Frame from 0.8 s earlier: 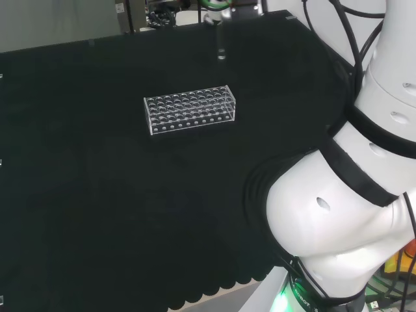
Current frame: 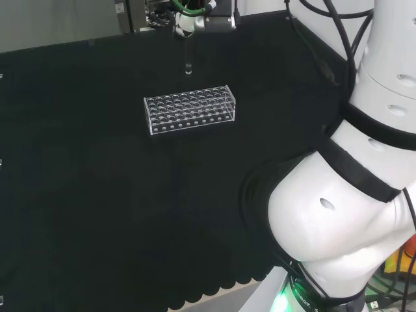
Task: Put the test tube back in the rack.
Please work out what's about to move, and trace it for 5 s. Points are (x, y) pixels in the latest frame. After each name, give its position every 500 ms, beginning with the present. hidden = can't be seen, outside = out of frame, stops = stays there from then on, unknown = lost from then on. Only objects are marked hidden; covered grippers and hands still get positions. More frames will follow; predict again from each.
clear test tube: (187, 50) (190, 61) (194, 71) (198, 79) (199, 79) (194, 79) (194, 80) (195, 82) (195, 83) (195, 83) (195, 86)
robot's hand: (177, 30) (177, 42) (180, 54) (187, 64) (187, 62) (182, 62) (180, 65) (184, 66) (180, 66) (181, 68) (184, 70)

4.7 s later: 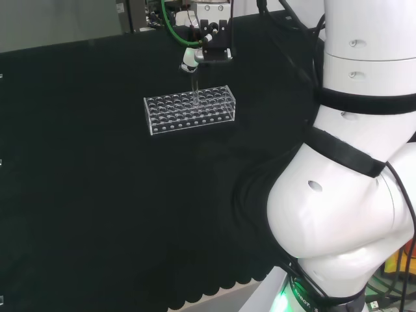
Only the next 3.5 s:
clear test tube: (194, 84) (196, 88) (197, 91) (197, 95) (197, 100) stops
robot's hand: (183, 69) (185, 72) (187, 75) (188, 79) (186, 88) (186, 91) (176, 67) (169, 48)

